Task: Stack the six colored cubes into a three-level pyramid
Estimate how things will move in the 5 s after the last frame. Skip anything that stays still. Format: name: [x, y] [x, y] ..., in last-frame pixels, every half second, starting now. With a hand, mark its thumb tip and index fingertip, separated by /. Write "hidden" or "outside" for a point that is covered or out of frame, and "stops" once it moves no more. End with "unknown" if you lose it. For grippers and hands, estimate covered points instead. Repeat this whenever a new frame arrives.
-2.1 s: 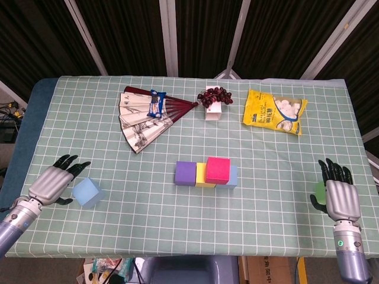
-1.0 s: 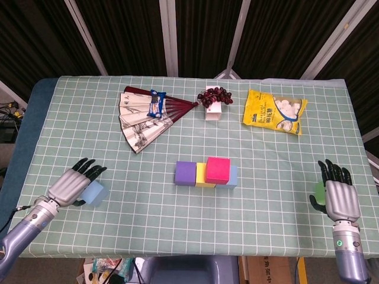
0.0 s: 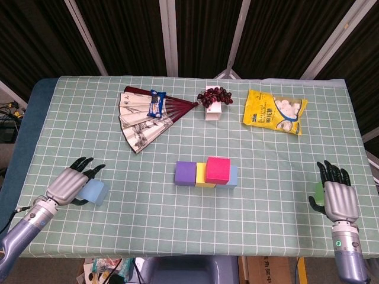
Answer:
light blue cube: [93, 191] [101, 177] [117, 156] [162, 159] [182, 165] [182, 164] [186, 166] [189, 167] [191, 168] [194, 168] [196, 169]
left robot hand: [88, 200]/[105, 165] [97, 188]/[110, 149] [114, 167]/[128, 125] [160, 168]/[176, 128] [178, 174]/[196, 134] [178, 174]/[194, 132] [182, 176]/[196, 133] [185, 177]/[198, 135] [187, 178]/[199, 137] [190, 178]/[202, 137] [193, 179]/[205, 138]

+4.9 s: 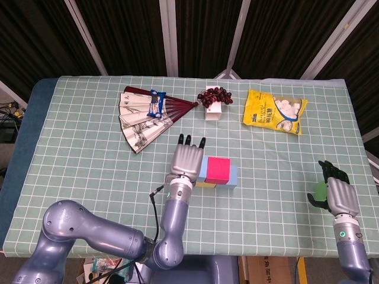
left robot hand: [192, 179]/[204, 138] [194, 179]/[205, 138] [194, 179]/[205, 138] [194, 179]/[205, 138] [194, 180]/[205, 138] [194, 180]/[205, 138] [194, 180]/[205, 139] [194, 181]/[205, 139] [190, 180]/[202, 137] [181, 176]/[191, 131] [136, 170]/[141, 124]

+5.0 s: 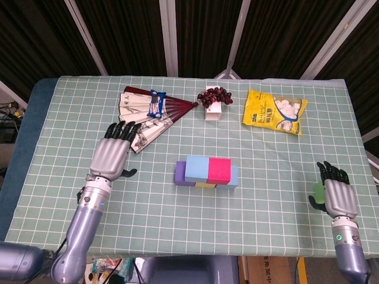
green cube: [327, 192] [327, 192] [327, 192] [328, 192] [329, 193] [329, 193] [322, 185] [311, 167] [267, 152] [234, 156] [221, 159]
left robot hand: [136, 170]/[141, 124] [97, 182]/[94, 135] [85, 189]/[80, 143] [83, 190]/[77, 144] [83, 191]/[76, 144] [82, 191]/[75, 145] [82, 191]/[75, 146] [82, 191]/[76, 148] [81, 190]/[74, 147] [78, 186]/[69, 142] [70, 177]/[56, 131]
right robot hand: [310, 196]/[317, 163] [312, 198]/[319, 164] [319, 209]/[326, 174] [323, 206]/[331, 172] [325, 203]/[333, 169] [325, 201]/[334, 169] [319, 194]/[328, 159] [308, 178]/[315, 138] [265, 163]/[266, 120] [230, 168]/[227, 126] [217, 170]/[218, 128]

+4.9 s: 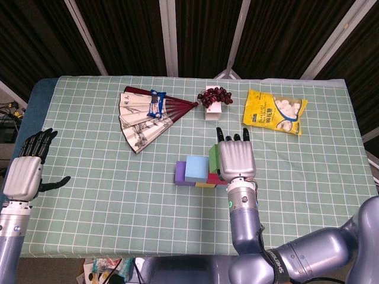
green cube: [223, 159] [216, 161] [217, 159] [217, 161] [216, 163] [217, 163] [214, 164] stops
right robot hand: [219, 170]/[218, 128] [212, 172]/[217, 130] [212, 170]/[217, 128] [212, 171]/[217, 130] [211, 173]/[216, 133] [213, 174]/[214, 132] [211, 176]/[211, 134] stops

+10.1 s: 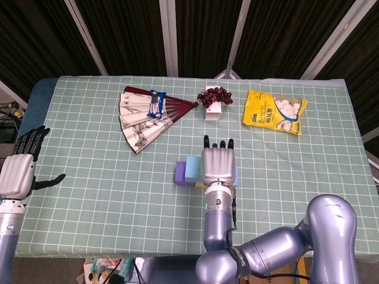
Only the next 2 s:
right robot hand: [208, 177]/[206, 135] [207, 180]/[204, 138] [211, 183]/[208, 140] [242, 179]/[241, 135] [279, 176]/[284, 135]

